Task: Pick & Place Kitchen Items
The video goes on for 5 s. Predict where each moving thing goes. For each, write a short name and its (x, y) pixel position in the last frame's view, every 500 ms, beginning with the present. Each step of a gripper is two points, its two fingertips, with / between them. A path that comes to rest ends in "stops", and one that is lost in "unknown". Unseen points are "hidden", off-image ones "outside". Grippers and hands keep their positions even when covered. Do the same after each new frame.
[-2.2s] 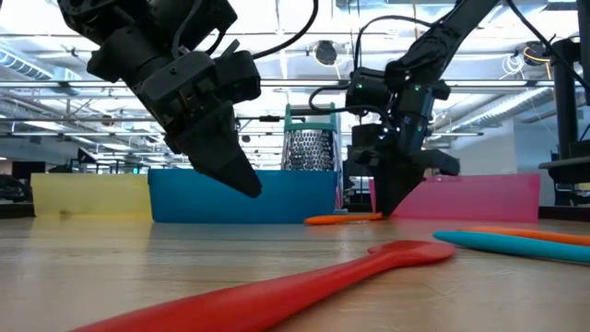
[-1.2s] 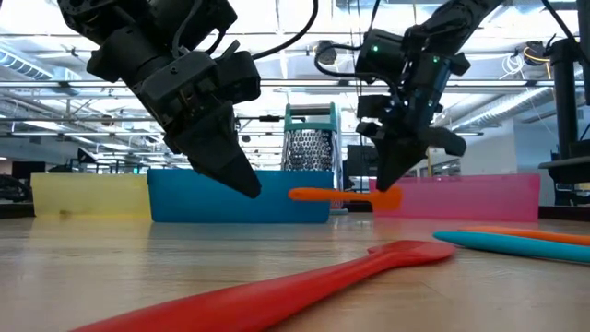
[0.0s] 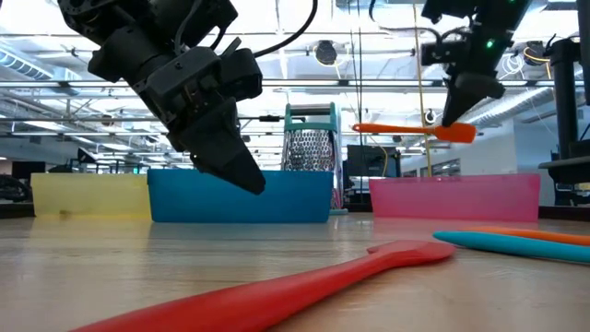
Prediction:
robot's left gripper: (264, 190)/(264, 185) (266, 188)/(266, 183) (267, 187)/(267, 181) (267, 187)/(267, 181) (267, 187)/(267, 181) (274, 186)/(276, 181) (298, 163)/(301, 157) (303, 158)/(305, 153) stops
robot's right gripper: (448, 115)/(448, 115) (477, 143)/(477, 143) (484, 161)/(484, 161) (492, 182)/(492, 181) (493, 182)/(494, 177) (491, 179)/(491, 173) (461, 129)/(458, 119) (368, 33)/(374, 38) (407, 44)/(408, 60) (583, 118)/outside outside

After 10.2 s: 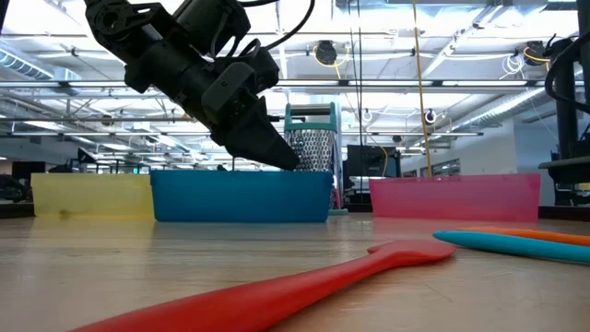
green spatula: hidden (535, 135) (460, 108) (429, 110) (461, 143) (479, 163) hidden hidden hidden hidden hidden
pink plastic bin: (455, 197) (455, 197) (455, 197) (459, 197) (465, 197) (473, 197) (483, 197) (494, 197) stops
robot's left gripper: (296, 166)/(298, 163) (296, 166)/(298, 162) (296, 167)/(299, 161) (296, 166)/(299, 161) (299, 162)/(302, 157) (284, 179)/(285, 176) (278, 181)/(279, 178) (279, 180)/(281, 176) (278, 180)/(280, 177) (279, 180)/(281, 176) (282, 177)/(284, 173)
robot's right gripper: outside (552, 150)/(554, 153) (414, 56)/(415, 57) (421, 48)/(422, 48) (444, 100)/(445, 99) (449, 148)/(453, 146) (455, 172)/(463, 167) (444, 152)/(456, 145) (416, 149)/(425, 149) outside/(385, 5) (344, 40)/(348, 62)

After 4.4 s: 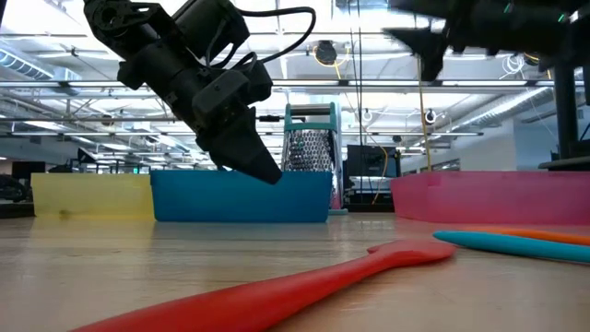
robot's left gripper: (279, 180)/(280, 177) (281, 178)/(283, 174) (287, 171)/(288, 168) stops
robot's right gripper: (388, 13)/(384, 31) (341, 10)/(344, 32) (464, 164)/(474, 170) (503, 221)/(517, 218) (492, 229)/(508, 224) (515, 243)/(522, 240) (520, 240)/(522, 239) (470, 200)/(483, 198) (466, 222)/(481, 221) (490, 224)/(503, 225) (473, 219)/(474, 219)

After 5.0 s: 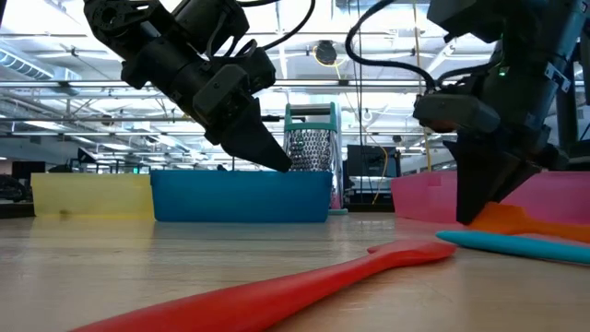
orange spoon: (538, 227) (502, 181) (444, 96) (450, 73) (464, 149) hidden hidden hidden hidden hidden hidden
robot's left gripper: (290, 168)/(290, 165) (290, 167)/(291, 165) (290, 167)/(291, 165) (290, 167)/(290, 165) (290, 167)/(290, 165) (292, 165)/(292, 163) (296, 160)/(297, 157) (296, 160)/(298, 155) (298, 149)/(301, 140) (305, 126)/(308, 113) (304, 126)/(308, 112)
robot's right gripper: (473, 219)/(474, 219) (407, 159)/(408, 159) (382, 40)/(383, 40) (411, 21)/(411, 21) (425, 103)/(426, 102) (448, 161)/(449, 158) (445, 167)/(449, 160) (424, 152)/(430, 146) (401, 139)/(408, 138) (392, 130)/(397, 130) (392, 130)/(397, 129)

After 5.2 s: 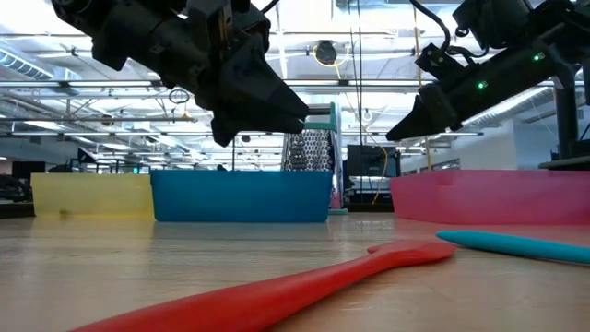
red spatula: (275, 293) (275, 293) (275, 293) (275, 293) (272, 293) (257, 287) (234, 265) (252, 246) (242, 234) (240, 225) (272, 219)
robot's left gripper: (304, 127)/(307, 113) (311, 111)/(313, 98) (325, 39)/(328, 12) (383, 103)/(407, 63) (392, 212)/(437, 207) (377, 270)/(418, 283) (380, 290)/(394, 297) (395, 295)/(397, 296) (398, 204)/(399, 204) (390, 203)/(392, 203) (396, 188)/(397, 188)
robot's right gripper: (392, 130)/(397, 129) (391, 128)/(396, 130) (396, 97)/(396, 103) (417, 90)/(412, 100) (436, 88)/(427, 100) (436, 88)/(427, 100) (436, 89)/(428, 102) (437, 98)/(428, 110) (437, 99)/(430, 113) (443, 164)/(433, 174) (422, 196)/(410, 203)

